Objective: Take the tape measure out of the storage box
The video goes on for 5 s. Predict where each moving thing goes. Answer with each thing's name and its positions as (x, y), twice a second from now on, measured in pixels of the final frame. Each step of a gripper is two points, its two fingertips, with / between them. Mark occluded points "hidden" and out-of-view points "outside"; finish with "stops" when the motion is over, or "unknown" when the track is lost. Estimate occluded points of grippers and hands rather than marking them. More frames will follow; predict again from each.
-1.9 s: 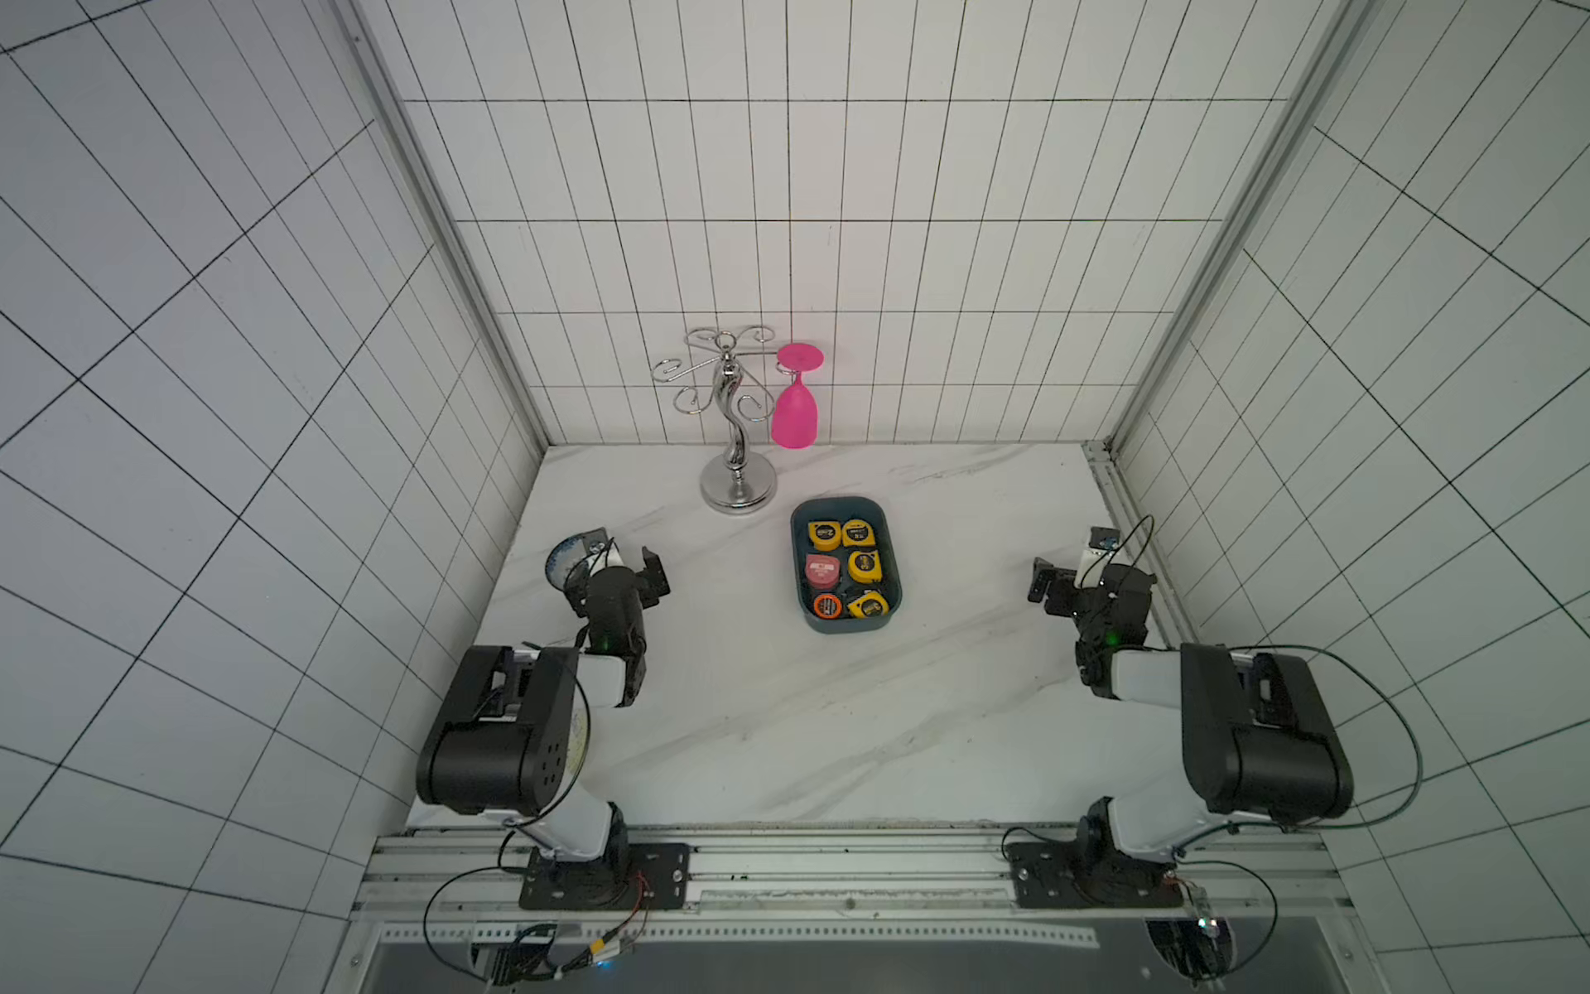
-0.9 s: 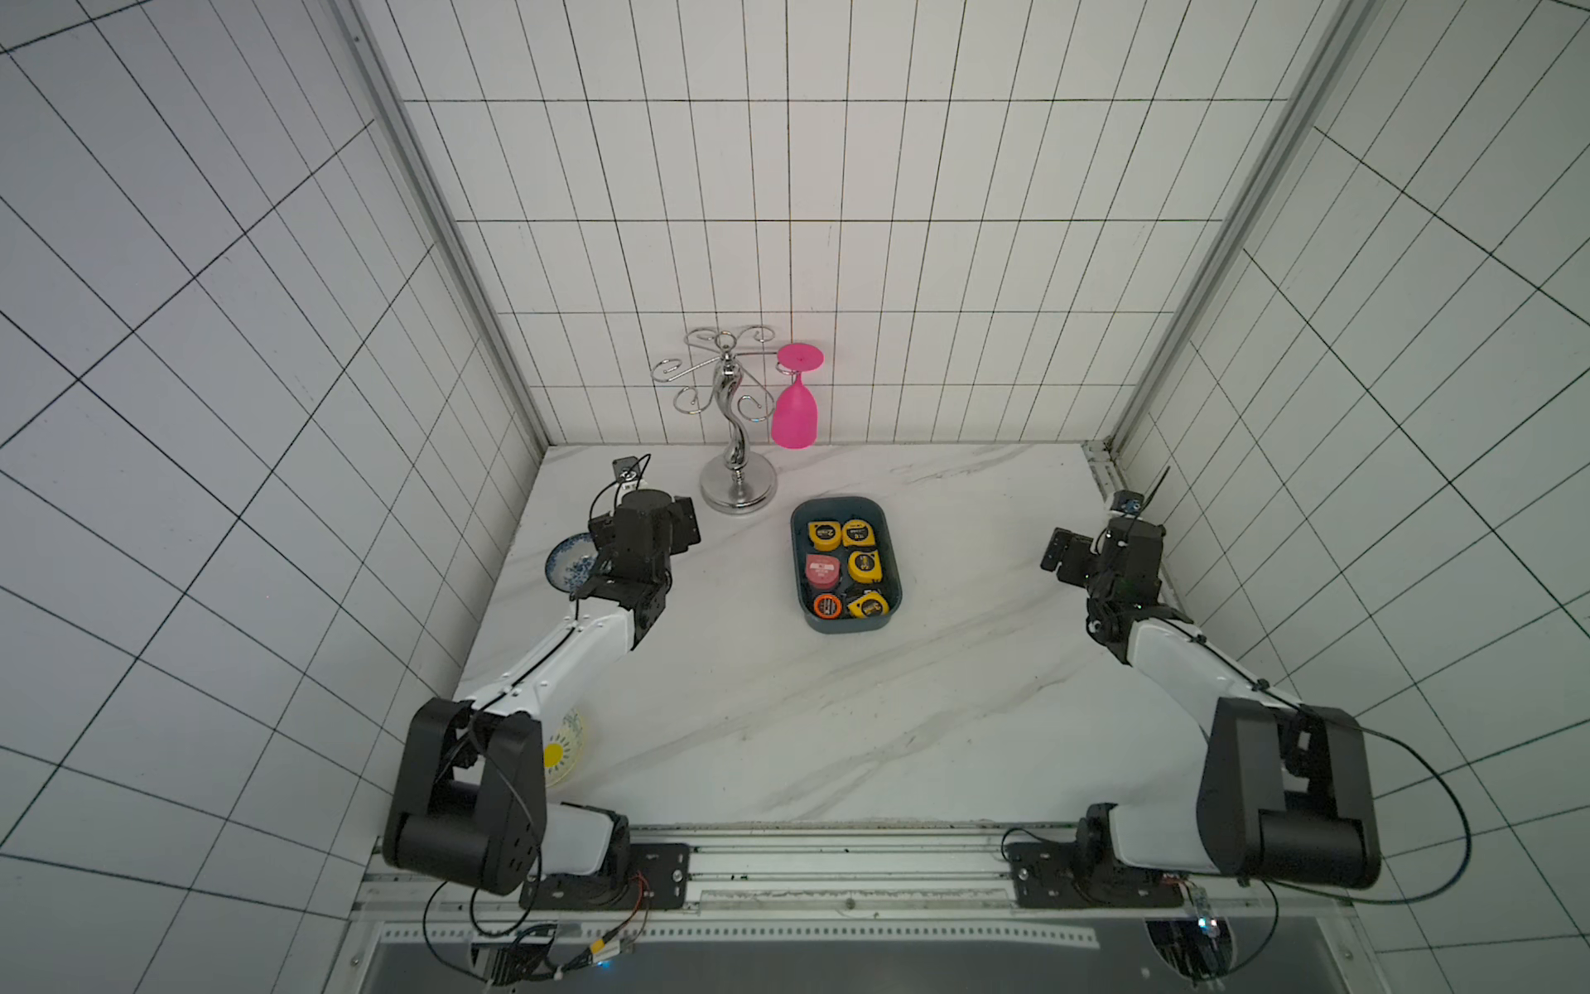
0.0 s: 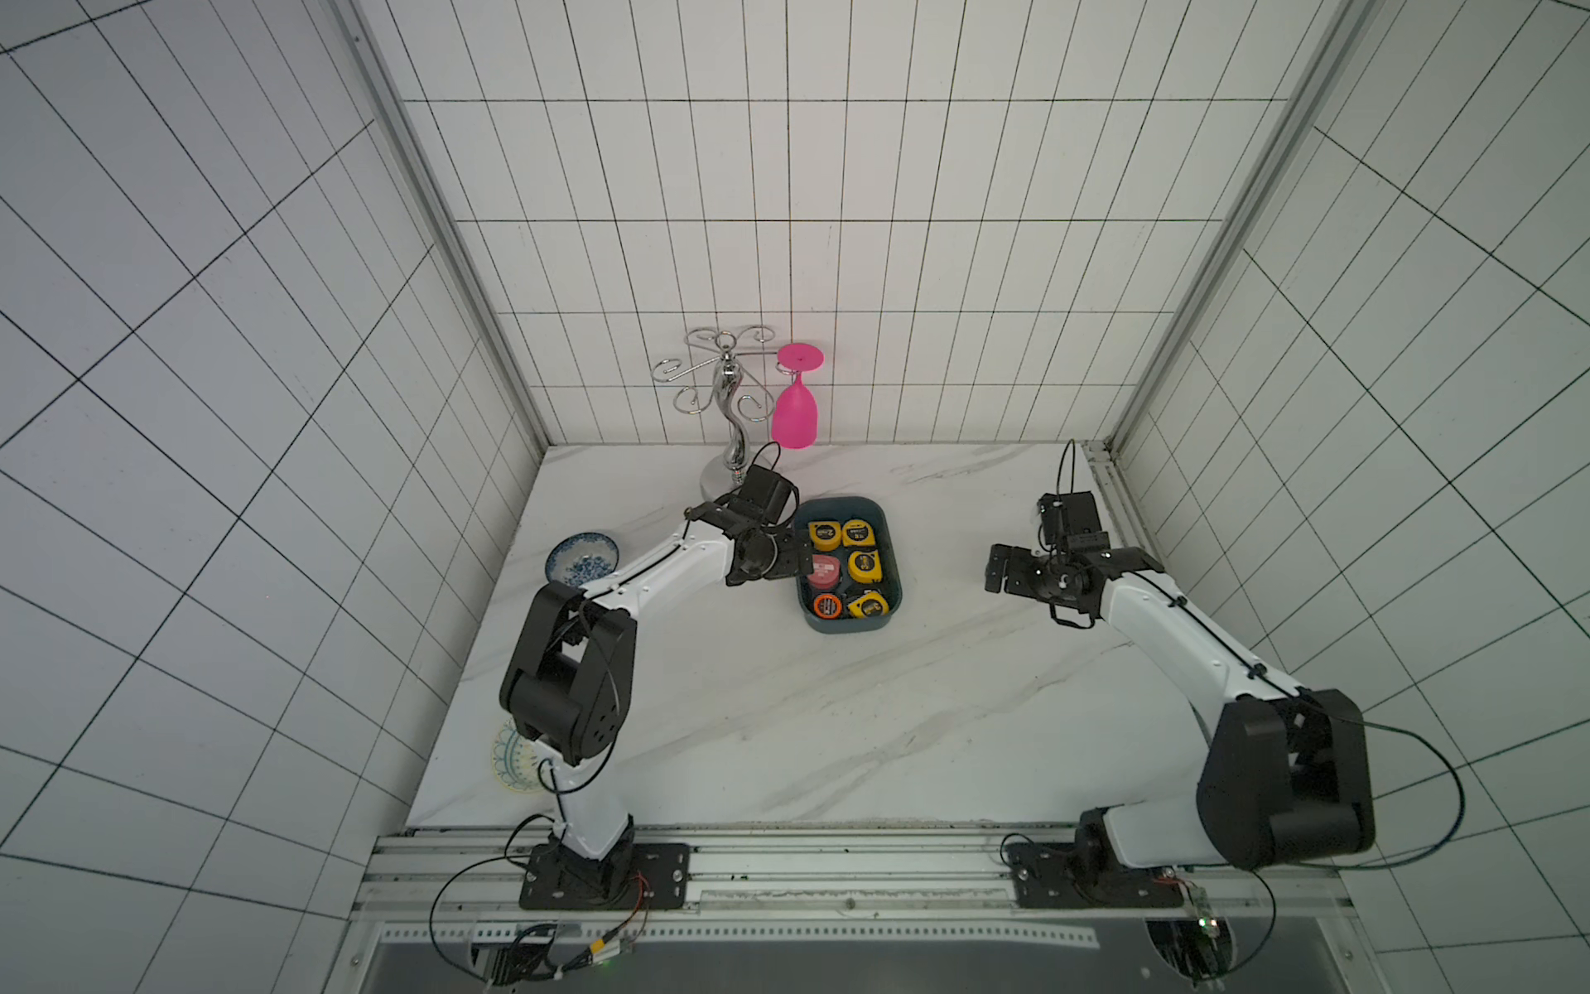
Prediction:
dark teal storage box: (845, 564) (847, 564) (822, 579) (771, 611) (751, 621) stops
pink tape measure: (822, 572) (825, 572) (798, 586) (747, 621) (729, 633) stops
yellow tape measure: (864, 567) (864, 567) (840, 577) (789, 609) (773, 618) stops
yellow tape measure: (822, 534) (825, 534) (796, 549) (744, 582) (726, 591) hidden hidden hidden hidden hidden hidden
yellow tape measure: (857, 532) (857, 532) (828, 544) (776, 574) (761, 583) stops
yellow and black tape measure: (867, 604) (867, 604) (844, 616) (798, 651) (779, 665) stops
orange and black tape measure: (827, 604) (827, 604) (803, 620) (754, 660) (732, 670) stops
robot's left gripper: (755, 570)/(807, 562) (764, 581)/(803, 574) (751, 597)/(781, 591) (693, 646)/(722, 639) (675, 637)/(726, 627) (713, 619)/(767, 614) (706, 625)/(754, 621) stops
robot's right gripper: (988, 572)/(1048, 584) (988, 577)/(1049, 589) (988, 580)/(1049, 592) (983, 581)/(1043, 593) (964, 582)/(1022, 592) (956, 589)/(1014, 598) (953, 591)/(1010, 600) (952, 593)/(1008, 603) stops

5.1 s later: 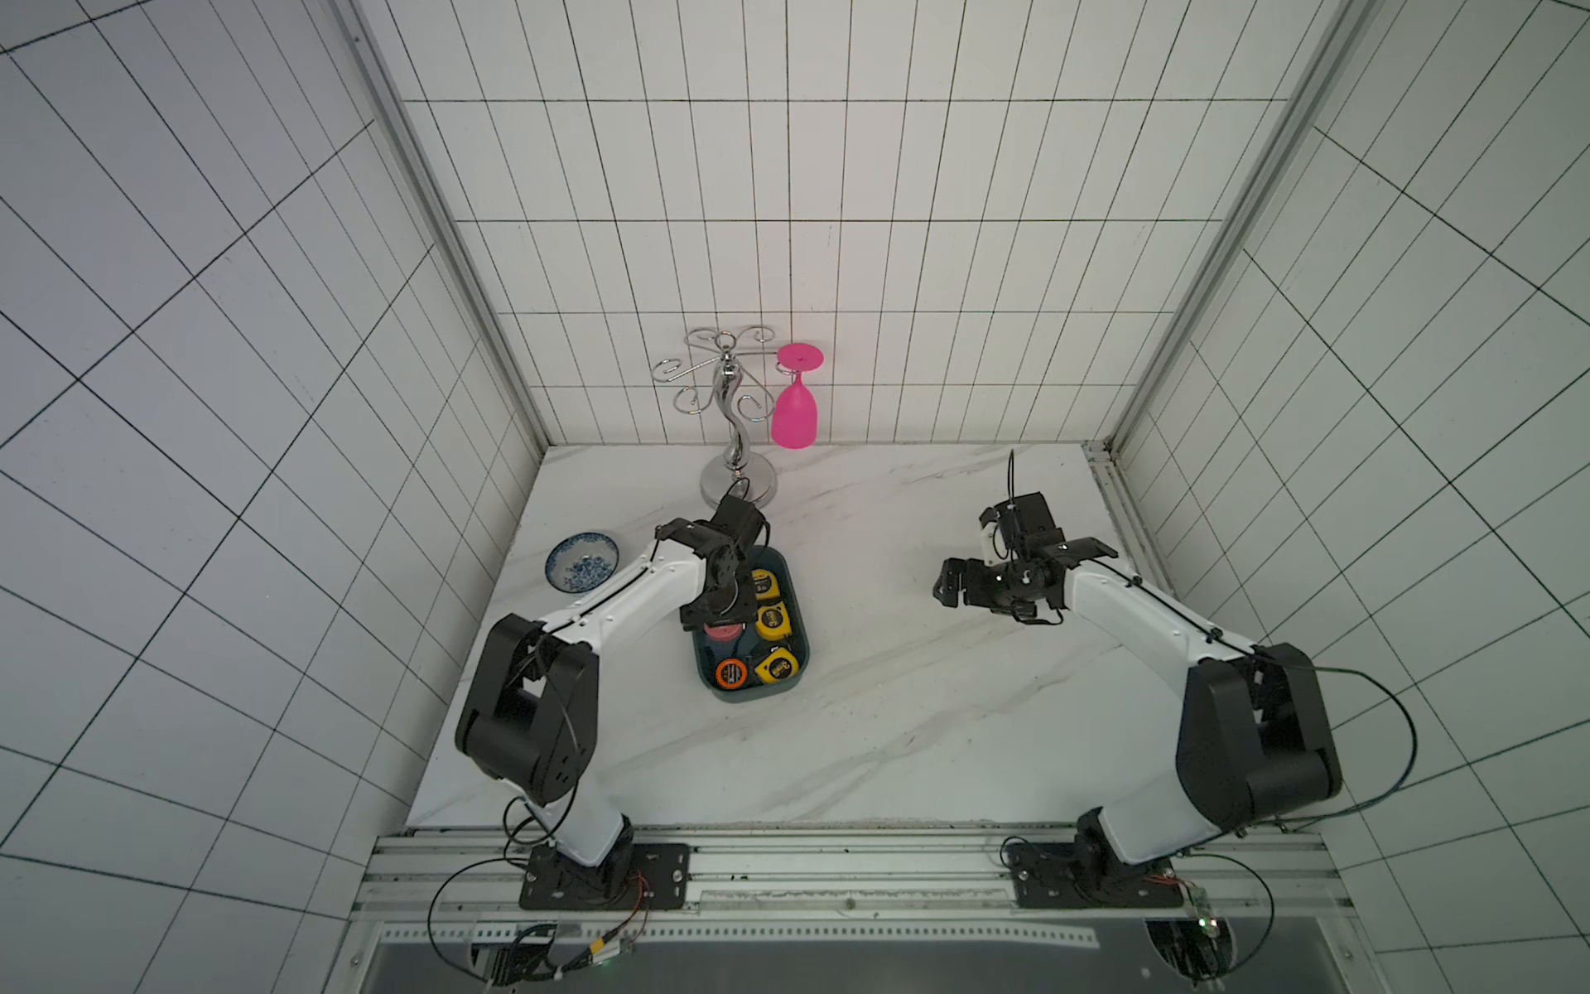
pink tape measure: (723, 626) (749, 591) (783, 569) (803, 566) (811, 568) (832, 564) (928, 543) (948, 563) (953, 573) stops
robot's left gripper: (706, 621)/(743, 616) (725, 581)/(763, 567) (767, 567)/(797, 543) (789, 564)/(815, 537) (803, 569)/(826, 540) (801, 571)/(828, 537) (735, 580)/(782, 544) (725, 607)/(778, 578) (723, 619)/(777, 592) (727, 634)/(782, 613) (736, 631)/(792, 620)
robot's right gripper: (934, 593)/(988, 601) (876, 571)/(925, 572) (831, 572)/(872, 569) (817, 556)/(849, 553) (815, 556)/(830, 553) (819, 554)/(827, 553) (932, 539)/(939, 546) (956, 557)/(963, 565) (957, 565)/(978, 589) (965, 559)/(1003, 594) (970, 564)/(1010, 599)

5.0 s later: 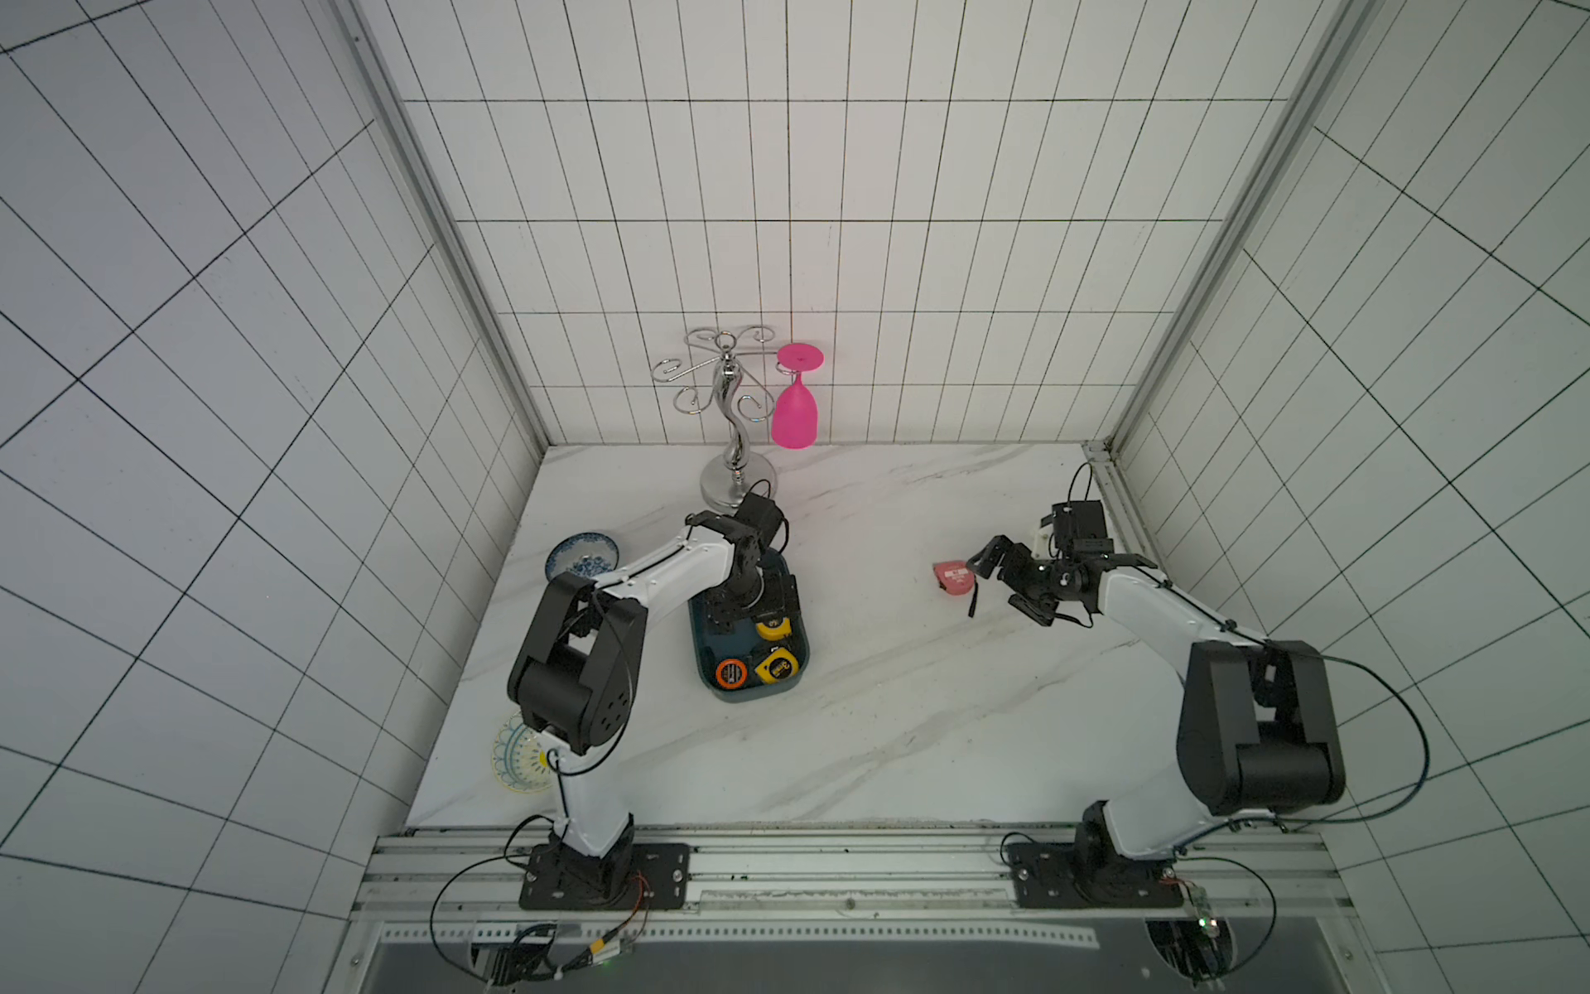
yellow tape measure: (773, 621) (770, 624) (760, 624) (753, 624) (749, 625) (755, 605) (784, 575) (817, 554) (825, 557) (840, 557) (847, 552)
robot's left gripper: (736, 630)/(792, 618) (733, 629)/(789, 620) (729, 634)/(781, 621) (733, 631)/(773, 617) (736, 629)/(766, 618) (737, 607)/(768, 593) (768, 577)/(798, 558) (802, 561)/(826, 536) (816, 563)/(837, 537) (830, 563)/(851, 537) (817, 570)/(853, 528)
robot's right gripper: (969, 564)/(1010, 599) (969, 565)/(1010, 600) (969, 565)/(1010, 600) (968, 564)/(1008, 599) (968, 562)/(1008, 597) (937, 567)/(976, 597) (877, 560)/(916, 577) (847, 553)/(883, 563) (839, 545)/(867, 550) (833, 549)/(849, 551) (846, 545)/(854, 547)

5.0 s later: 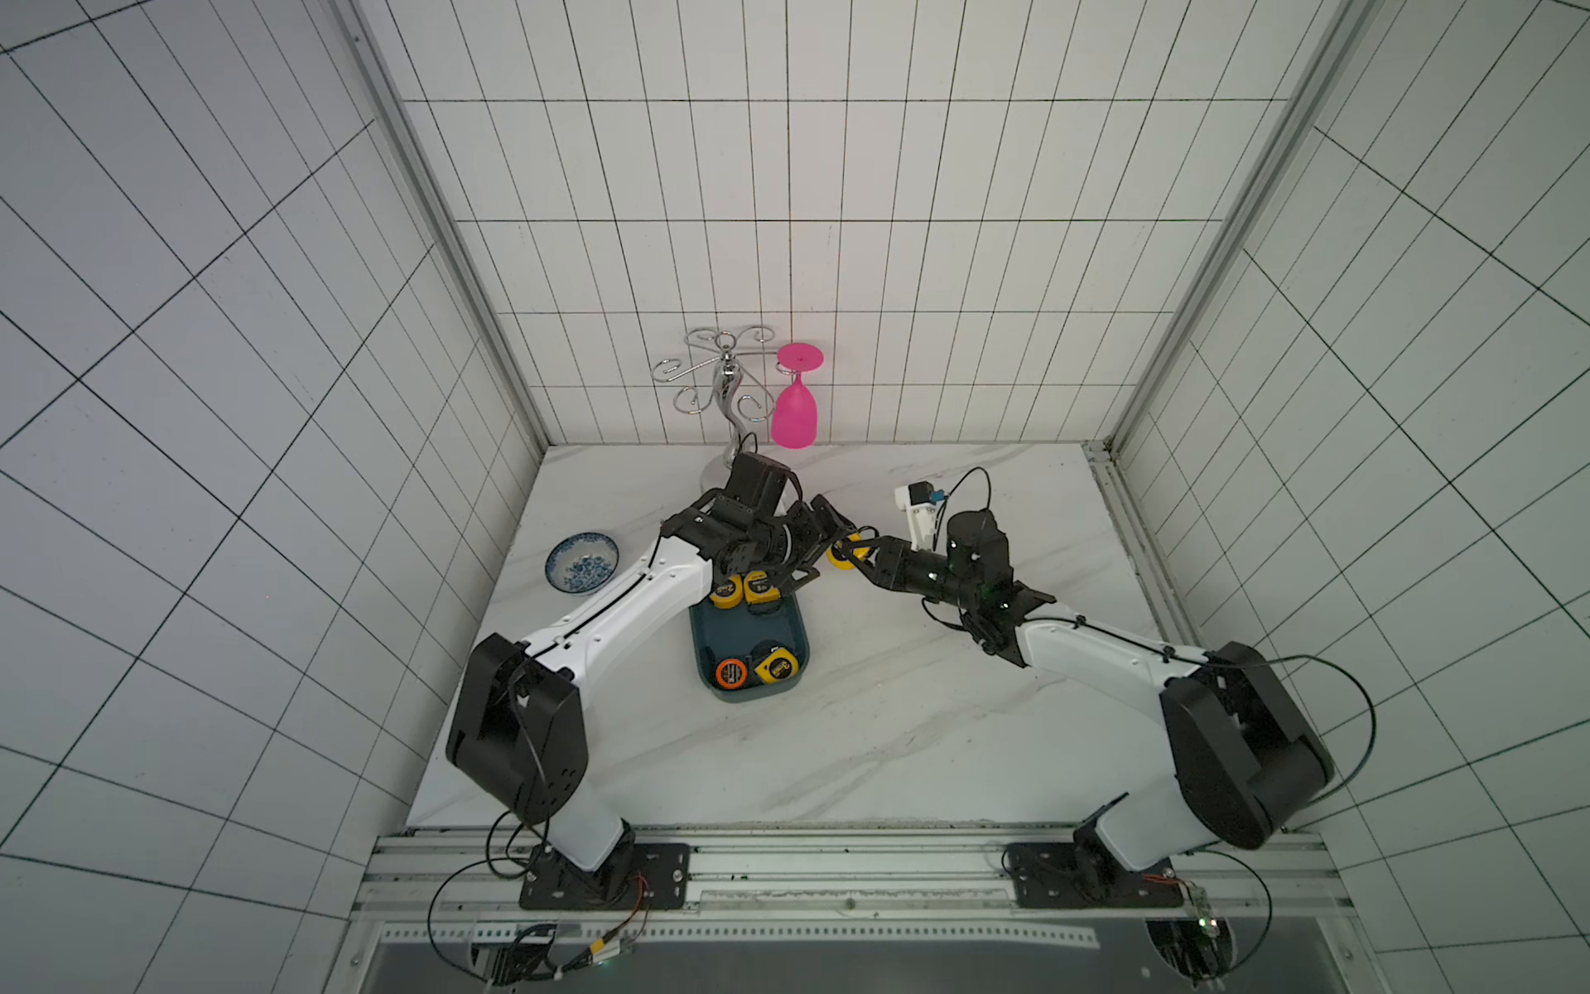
yellow tape measure: (847, 552) (892, 574) (890, 584) stops
robot's left gripper: (817, 570)/(853, 528) (731, 594)/(779, 557) (714, 607)/(767, 575) (709, 600)/(763, 574) (700, 601)/(751, 584) stops
robot's right gripper: (846, 545)/(853, 547) (887, 571)/(895, 579) (886, 578)/(897, 592) (888, 580)/(918, 607) (899, 588)/(932, 616) (901, 591)/(933, 618) (903, 590)/(934, 618) (905, 590)/(935, 617) (904, 590)/(935, 617) (905, 590)/(935, 617) (890, 596)/(921, 620)

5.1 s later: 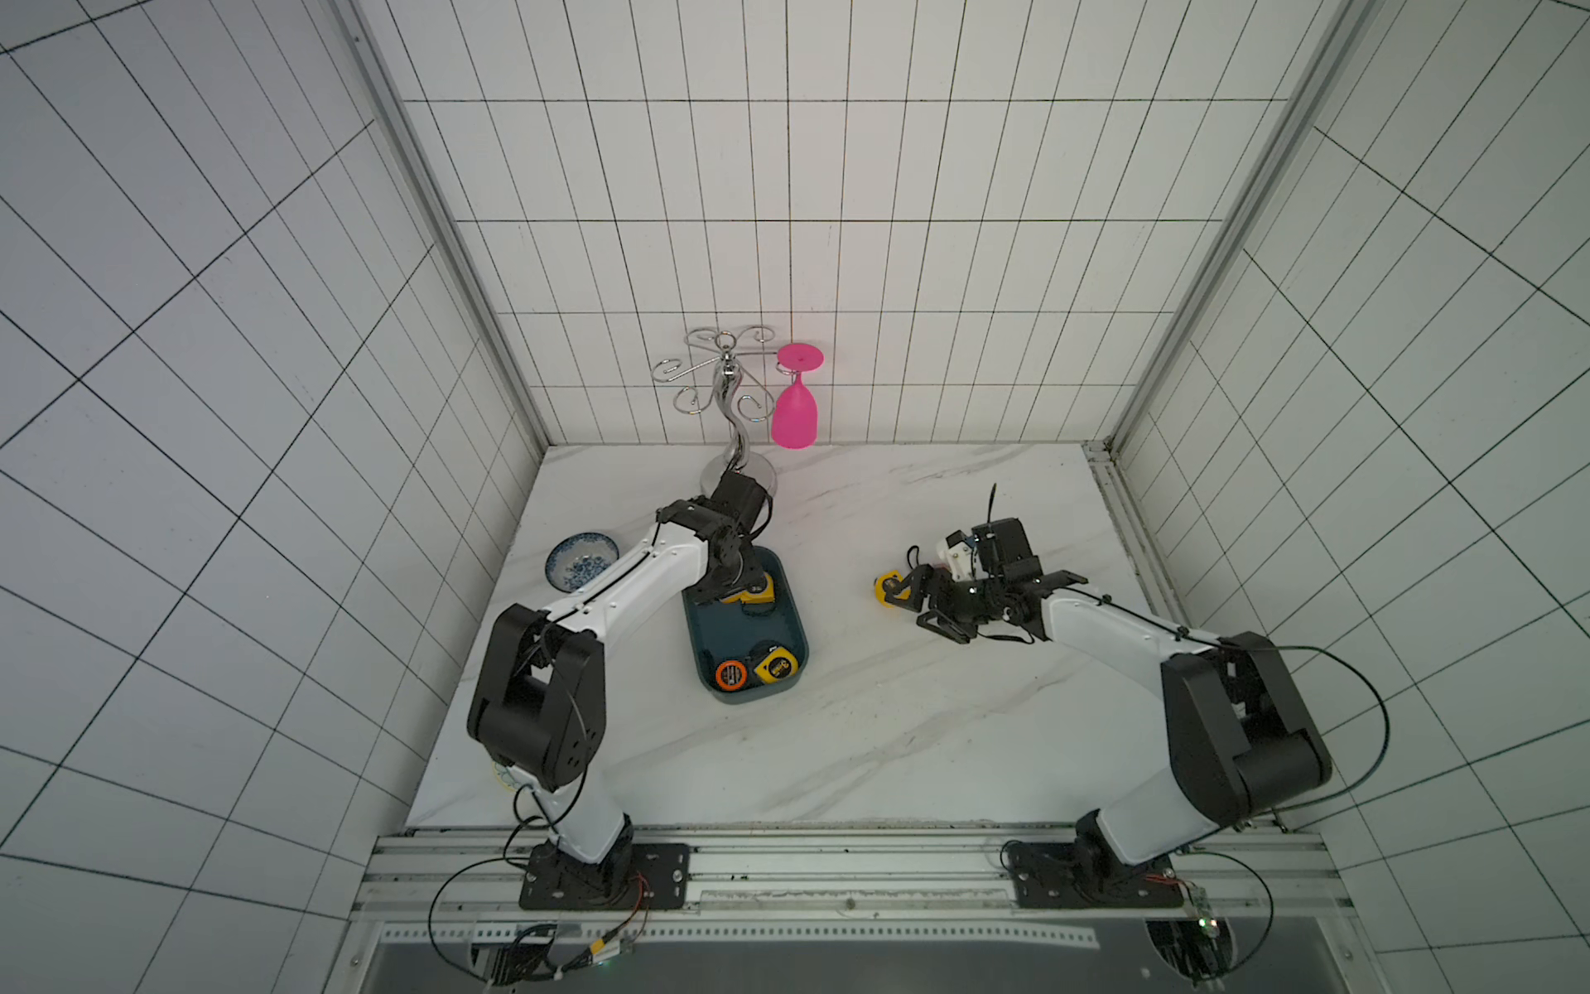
yellow tape measure: (733, 586) hidden (814, 557) (833, 565) (842, 565) (845, 570) (844, 583) (841, 590) stops
robot's left gripper: (712, 591)/(746, 578) (754, 568)/(786, 548) (809, 569)/(836, 543) (826, 575)/(850, 547) (835, 577)/(857, 548) (760, 565)/(805, 525) (713, 594)/(764, 561) (712, 599)/(765, 569) (708, 606)/(762, 581) (710, 596)/(765, 581) (719, 591)/(769, 586)
robot's right gripper: (885, 598)/(916, 621) (858, 592)/(891, 608) (839, 565)/(870, 572) (829, 560)/(855, 564) (832, 560)/(843, 561) (848, 567)/(858, 573) (840, 574)/(849, 583) (838, 585)/(853, 599) (842, 586)/(870, 609) (856, 580)/(895, 605) (875, 579)/(918, 605)

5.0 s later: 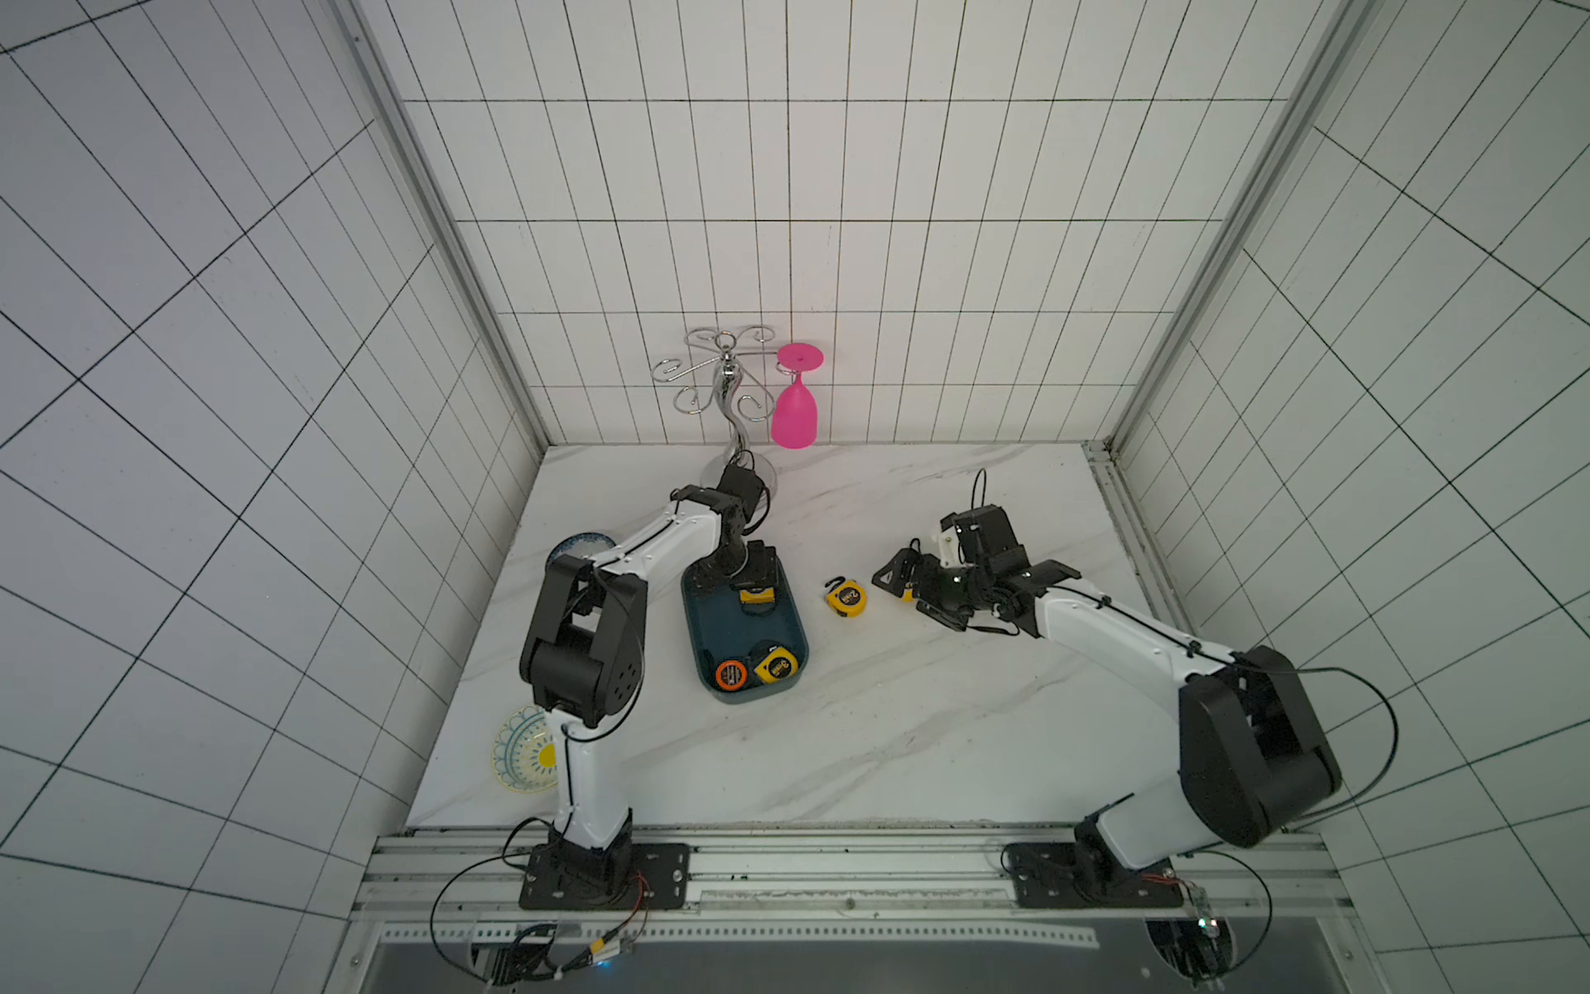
yellow tape measure: (755, 589) (757, 589) (752, 590) (748, 593) (752, 586) (761, 568) (797, 546) (829, 537) (853, 548) (901, 561) (951, 594)
robot's left gripper: (719, 591)/(769, 586) (731, 586)/(782, 583) (728, 590)/(770, 587) (735, 590)/(765, 587) (730, 593)/(762, 587) (742, 566)/(774, 549) (788, 554)/(815, 530) (821, 546)/(846, 519) (838, 549)/(862, 521) (828, 565)/(872, 523) (786, 571)/(833, 532)
robot's right gripper: (875, 579)/(918, 605) (879, 581)/(923, 606) (880, 583)/(923, 608) (878, 586)/(921, 611) (875, 588)/(917, 612) (845, 586)/(888, 603) (826, 549)/(866, 556) (824, 544)/(859, 548) (836, 541)/(847, 541) (891, 564)/(901, 568) (940, 595)/(948, 605)

